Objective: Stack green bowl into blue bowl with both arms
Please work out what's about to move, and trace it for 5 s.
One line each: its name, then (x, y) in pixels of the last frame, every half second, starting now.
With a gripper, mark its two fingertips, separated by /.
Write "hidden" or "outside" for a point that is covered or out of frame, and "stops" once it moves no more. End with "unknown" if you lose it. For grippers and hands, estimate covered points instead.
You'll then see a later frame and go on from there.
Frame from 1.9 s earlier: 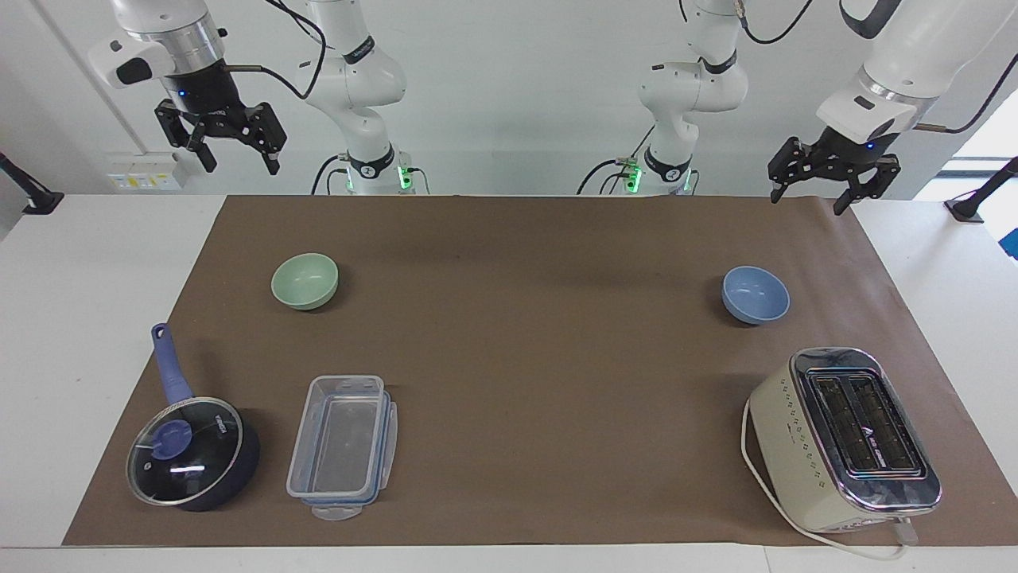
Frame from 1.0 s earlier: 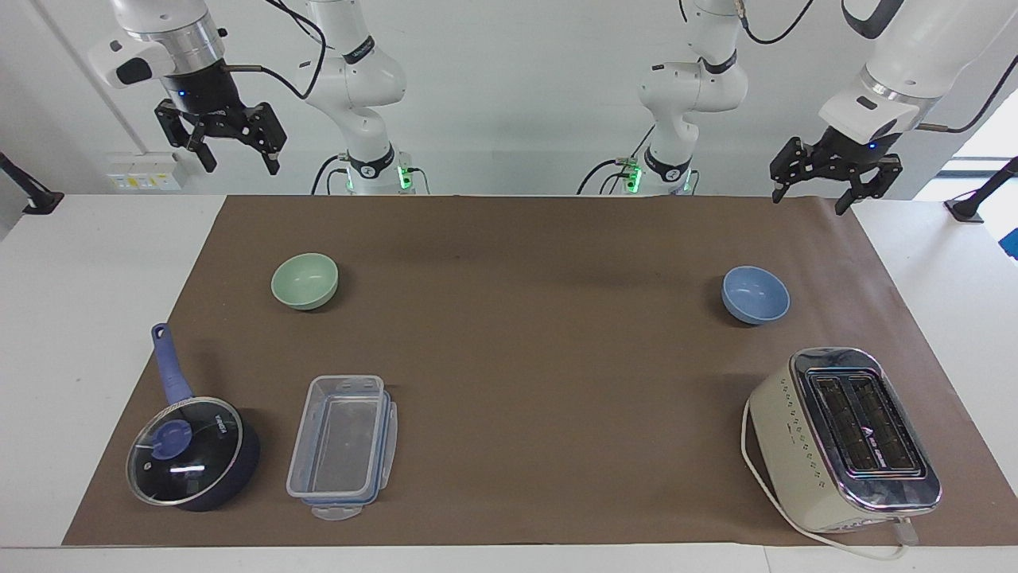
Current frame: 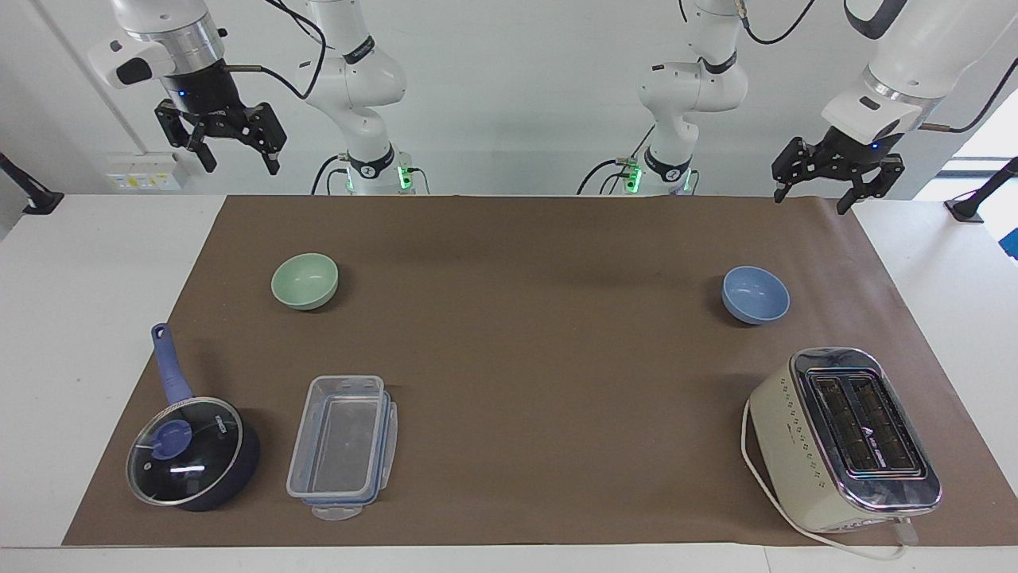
right gripper: (776, 202)/(840, 213) (776, 202)/(840, 213) (776, 202)/(840, 213) (776, 202)/(840, 213) (776, 202)/(838, 213) (775, 202)/(838, 213) (779, 210)/(841, 221) (795, 250)/(851, 260) (795, 269)/(845, 277) (774, 290)/(818, 297) (765, 296)/(798, 303)

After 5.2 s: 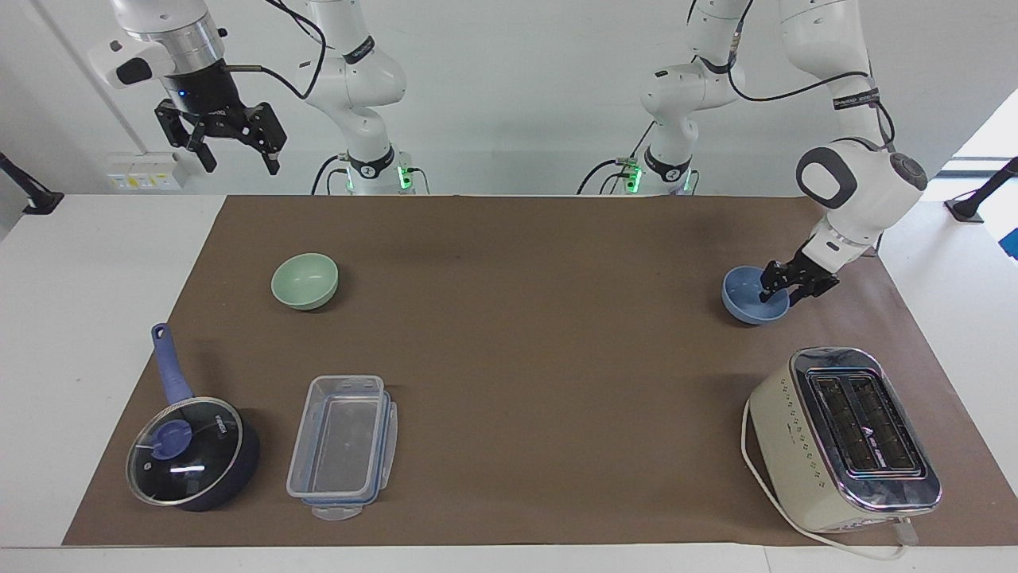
blue bowl: (756, 296) (749, 296) (737, 295) (655, 289) (572, 281) (531, 273) stops
right gripper: (762, 299)/(791, 306) (771, 302)/(778, 304) (761, 302)/(767, 303) (681, 296)/(687, 296) (598, 287)/(604, 287) (556, 279)/(563, 280) (545, 278)/(556, 281) (540, 280)/(574, 285) (567, 281)/(615, 288) (640, 267)/(694, 275) (709, 245)/(766, 254)

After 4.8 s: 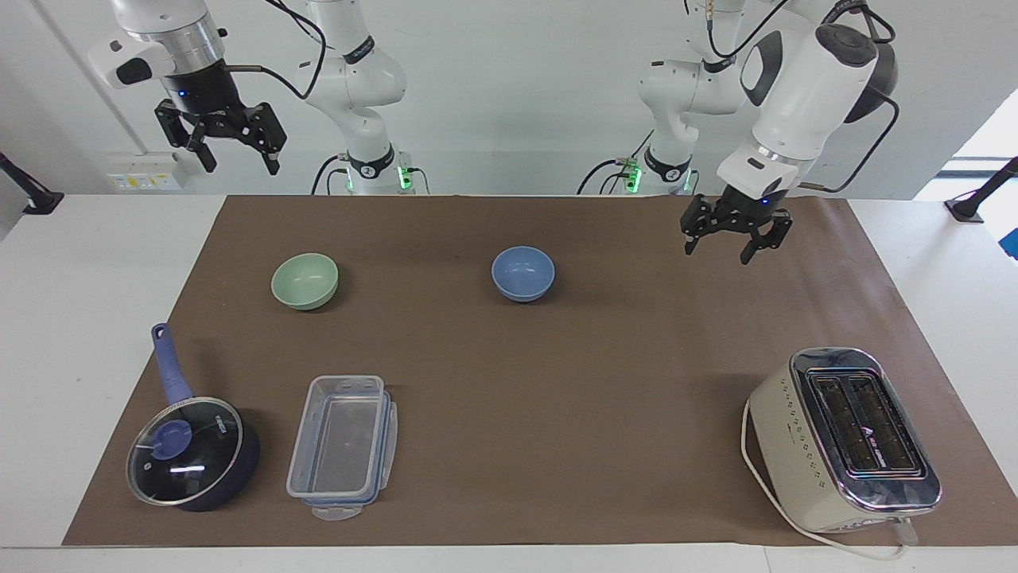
left gripper: (210, 170)/(274, 174) (210, 170)/(274, 174) (210, 170)/(274, 174) (209, 170)/(272, 174) (215, 173)/(280, 175) (232, 228)/(289, 224) (237, 265)/(287, 259) (242, 278)/(289, 271) (248, 285)/(295, 280) (266, 287)/(286, 286) (267, 275)/(276, 274)
right gripper: (687, 255)/(744, 264) (732, 234)/(791, 244) (754, 222)/(813, 231) (760, 220)/(820, 228) stops

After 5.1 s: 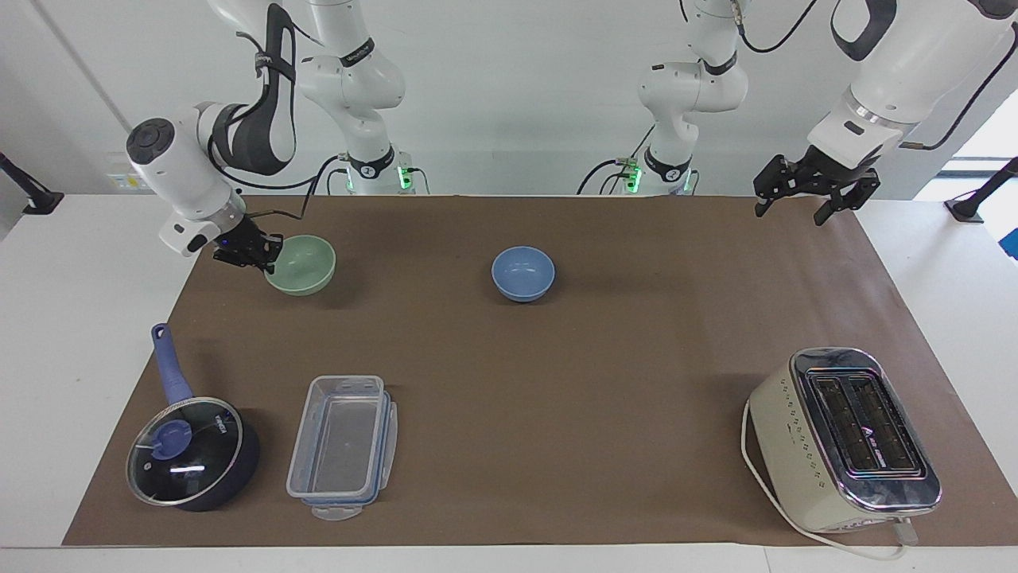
green bowl: (299, 266) (355, 242) (450, 239) (501, 244) (516, 254) (521, 258) (525, 262) stops
left gripper: (267, 272)/(274, 271) (320, 254)/(326, 252) (415, 247)/(422, 245) (468, 253)/(474, 250) (483, 265)/(489, 262) (487, 268)/(493, 265) (492, 271)/(499, 268) (495, 273)/(501, 270) (489, 278)/(501, 273) (468, 279)/(506, 270) (396, 262)/(449, 257)

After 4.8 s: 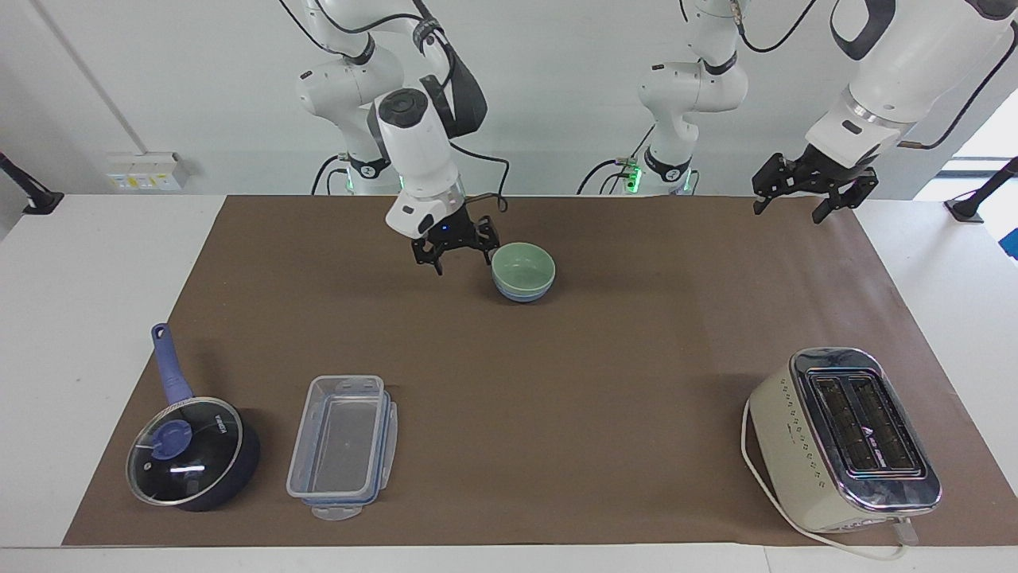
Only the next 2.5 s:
left gripper: (441, 275)/(490, 266) (347, 248)/(404, 247) (269, 214)/(328, 218) (226, 188)/(286, 190) (216, 183)/(277, 185) (213, 183)/(275, 185)

